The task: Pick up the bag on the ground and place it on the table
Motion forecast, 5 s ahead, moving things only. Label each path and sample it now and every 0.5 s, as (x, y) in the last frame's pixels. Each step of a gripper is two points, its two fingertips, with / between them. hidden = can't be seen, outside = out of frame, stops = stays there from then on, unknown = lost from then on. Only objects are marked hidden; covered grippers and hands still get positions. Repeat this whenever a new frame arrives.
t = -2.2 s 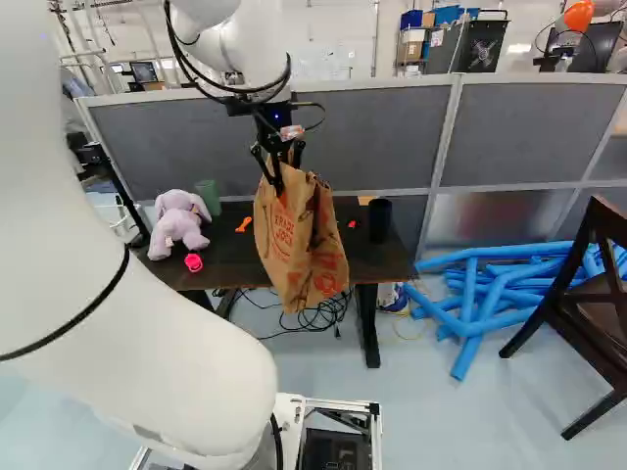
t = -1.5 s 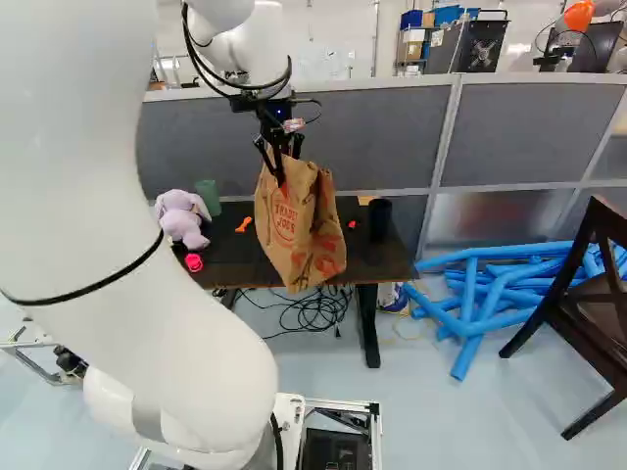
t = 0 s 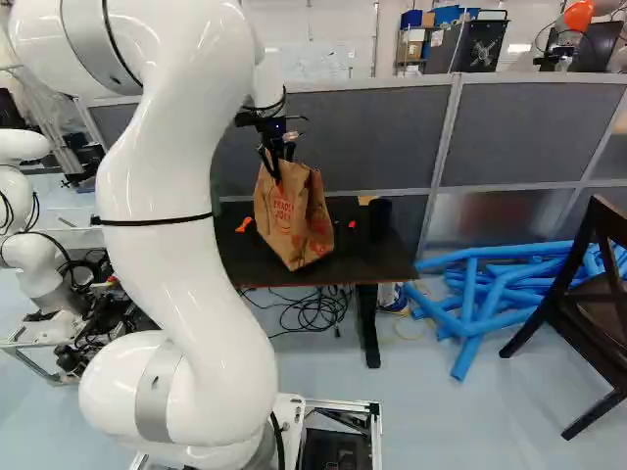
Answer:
black gripper with orange fingertips: (281, 192)/(285, 188) (279, 197)/(283, 193) (280, 202)/(284, 198) (273, 202)/(289, 193) (263, 201)/(298, 188) (258, 198)/(300, 185) (256, 194)/(299, 182) (253, 189)/(296, 177) (247, 180)/(291, 170) (243, 172)/(289, 165) (242, 170)/(288, 162)

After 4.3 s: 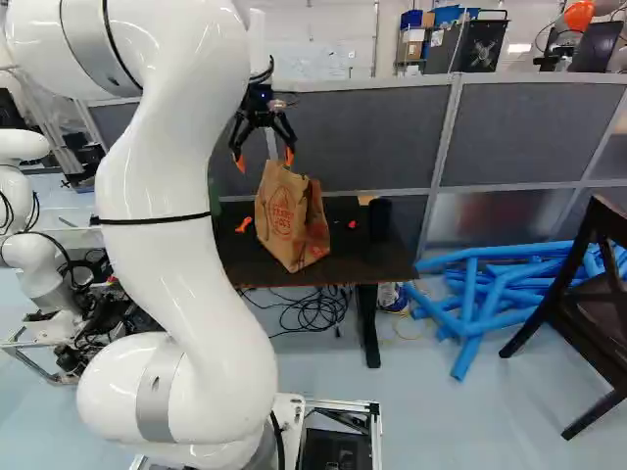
brown Trader Joe's paper bag: (291, 218) (291, 218) (291, 218) (294, 214) (297, 208) (302, 198) (307, 189) (309, 184) stops

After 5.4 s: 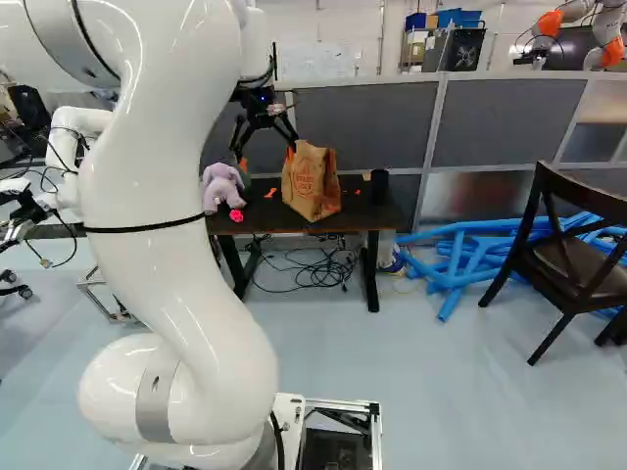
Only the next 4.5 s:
black gripper with orange fingertips: (245, 173)/(291, 164) (251, 180)/(296, 168) (256, 189)/(301, 175) (262, 197)/(307, 182) (267, 206)/(311, 190) (270, 214)/(312, 200) (271, 222)/(313, 209) (271, 229)/(313, 217) (269, 236)/(313, 225) (268, 239)/(312, 230)

